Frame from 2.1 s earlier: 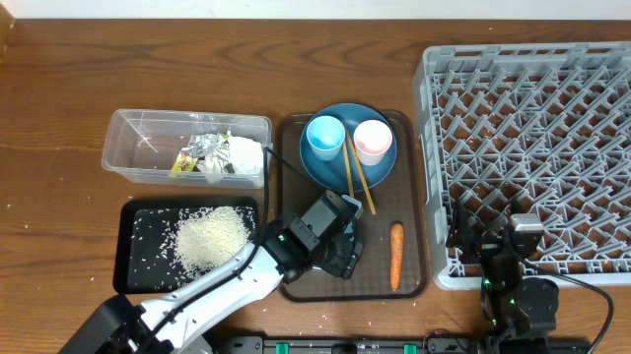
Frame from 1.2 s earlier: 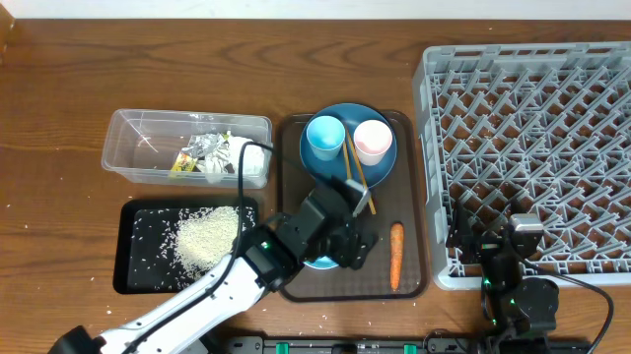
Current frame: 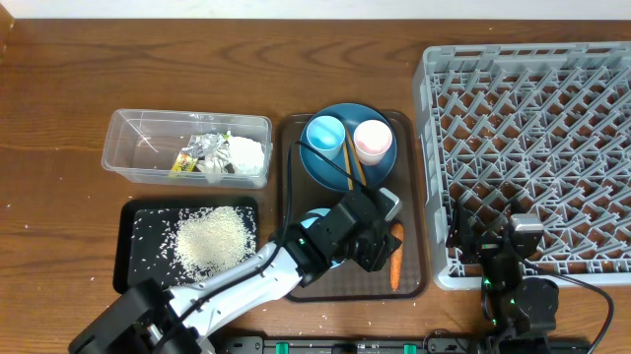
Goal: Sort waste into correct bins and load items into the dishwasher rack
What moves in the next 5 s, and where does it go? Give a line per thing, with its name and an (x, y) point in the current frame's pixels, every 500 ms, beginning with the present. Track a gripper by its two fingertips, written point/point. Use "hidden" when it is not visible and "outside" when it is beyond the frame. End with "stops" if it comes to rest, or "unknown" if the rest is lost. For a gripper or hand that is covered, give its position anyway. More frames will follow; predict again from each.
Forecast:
orange carrot: (396, 256) (396, 256) (396, 256) (396, 256) (395, 256) hidden hidden (350, 225) (254, 224) (222, 237) hidden
robot's left gripper: (380, 228)/(400, 245) (389, 237)/(407, 255) (391, 243)/(410, 261) (390, 246)/(407, 262) (387, 247)/(401, 260) (383, 249)/(393, 258) (399, 235)/(406, 243) (336, 210)/(344, 216) (232, 215)/(241, 216) (222, 241)/(230, 240) (220, 243)/(238, 241)

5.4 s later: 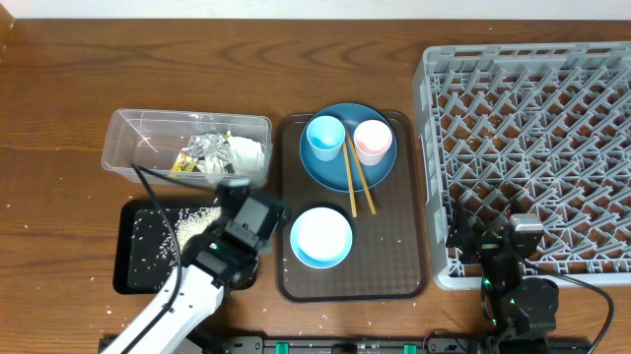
light blue cup: (325, 138) (325, 138) (325, 138) (323, 135) (315, 125) (307, 116) (303, 113) (310, 117) (316, 116) (322, 114) (330, 115)
robot's left gripper: (236, 223)/(255, 220) (297, 156)/(317, 156) (302, 128)/(320, 127) (305, 134)/(319, 133) (307, 133)/(308, 133) (290, 114)/(291, 114) (283, 113)/(283, 112) (291, 119)/(292, 119) (302, 124)/(302, 124) (309, 118)/(309, 118) (312, 110)/(312, 110)
robot's right gripper: (457, 202)/(508, 201) (457, 202)/(508, 201) (457, 202)/(508, 201) (457, 202)/(508, 201) (457, 202)/(508, 201) (457, 202)/(508, 201) (462, 197)/(515, 196) (445, 202)/(495, 190) (440, 176)/(494, 148) (413, 155)/(452, 116) (388, 160)/(398, 119)

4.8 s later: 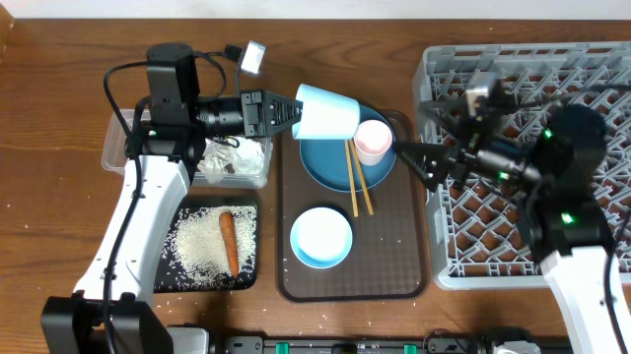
light blue cup: (326, 113) (348, 125) (362, 133) (367, 137) (371, 138) (386, 131) (415, 122) (445, 119) (465, 120) (477, 125) (466, 132)
robot's left gripper: (310, 109)/(310, 109) (335, 120)/(335, 120) (349, 127)/(349, 127) (355, 132)/(355, 132) (354, 135)/(355, 137) (353, 133)/(356, 138) (348, 123)/(360, 135) stops
robot's right gripper: (392, 147)/(414, 110) (388, 167)/(391, 127) (377, 178)/(378, 135) (375, 172)/(376, 137) (378, 165)/(379, 138) (392, 157)/(394, 131) (422, 145)/(427, 125) (439, 136)/(457, 130) (469, 139)/(495, 140) (467, 142)/(495, 142) (459, 145)/(486, 146)

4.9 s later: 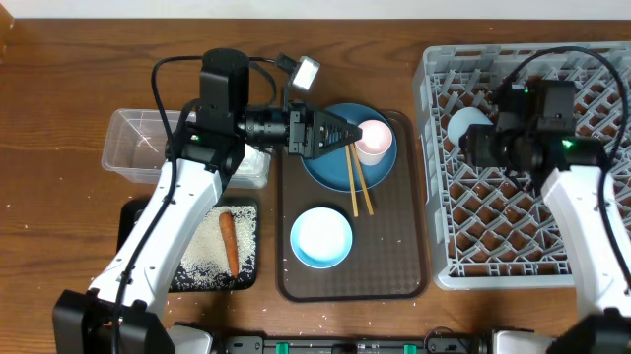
light blue cup: (469, 129) (462, 138) (457, 146) stops
robot's left gripper: (347, 122)/(360, 134) (347, 122)/(360, 134) (347, 122)/(360, 134) (347, 122)/(360, 134) (347, 122)/(360, 134) (347, 122)/(360, 134) (347, 122)/(360, 134) (347, 122)/(360, 134) (341, 116)/(367, 124) (333, 129)/(376, 135) (341, 134)/(364, 137)
robot's right gripper: (462, 142)/(489, 143) (458, 148)/(485, 149) (452, 147)/(491, 147) (445, 145)/(491, 146) (444, 148)/(490, 148) (444, 148)/(490, 149) (444, 148)/(490, 149) (444, 148)/(490, 149) (444, 149)/(490, 149) (451, 146)/(500, 144) (454, 140)/(504, 137)

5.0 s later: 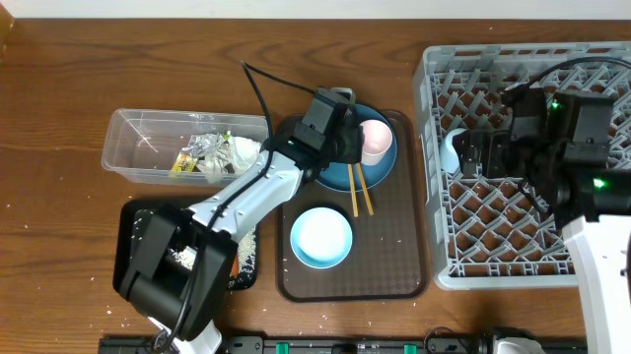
pink cup: (373, 142) (369, 144) (372, 137) (345, 114) (344, 114) (376, 134) (377, 136) (379, 138) (381, 141) (401, 130) (450, 121)
robot's left gripper: (341, 135)/(363, 137) (346, 137)/(360, 139) (356, 129)/(357, 129) (325, 99)/(325, 99) (326, 116)/(326, 116) (357, 122)/(357, 122) (367, 129)/(367, 129) (369, 130)/(369, 131) (367, 148)/(368, 148) (357, 141)/(363, 141) (338, 148)/(349, 147)
robot's right gripper: (453, 141)/(503, 137) (450, 142)/(498, 139) (450, 142)/(498, 139) (438, 144)/(483, 136) (409, 163)/(431, 131) (387, 180)/(403, 140) (384, 176)/(401, 135) (388, 164)/(397, 141) (386, 160)/(396, 136) (402, 151)/(414, 130) (451, 136)/(472, 128)

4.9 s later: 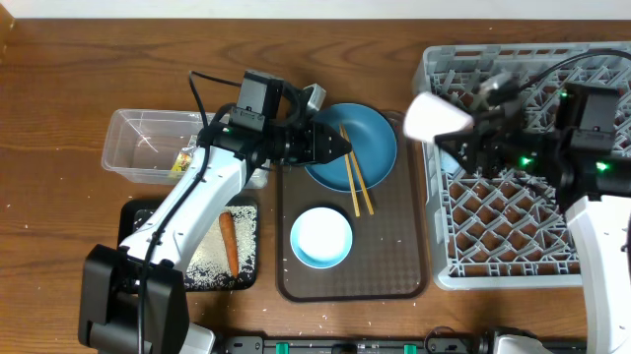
pink cup: (438, 120) (492, 125) (521, 132) (518, 139) (514, 141) (514, 144) hidden hidden hidden (514, 144) (514, 144)
robot's left gripper: (339, 148)/(350, 147) (335, 149)/(349, 147) (335, 149)/(349, 147) (335, 149)/(349, 147) (335, 149)/(349, 147) (335, 149)/(349, 147) (329, 149)/(344, 147) (328, 150)/(343, 148) (327, 150)/(343, 148) (319, 152)/(351, 148) (319, 152)/(351, 147)
robot's right gripper: (439, 138)/(457, 126) (489, 140)/(517, 141) (515, 143)/(546, 148) (508, 150)/(537, 155) (502, 148)/(545, 156) (502, 148)/(545, 156) (460, 140)/(495, 142) (411, 145)/(449, 138) (372, 157)/(401, 142) (366, 159)/(373, 156) (367, 175)/(377, 172)

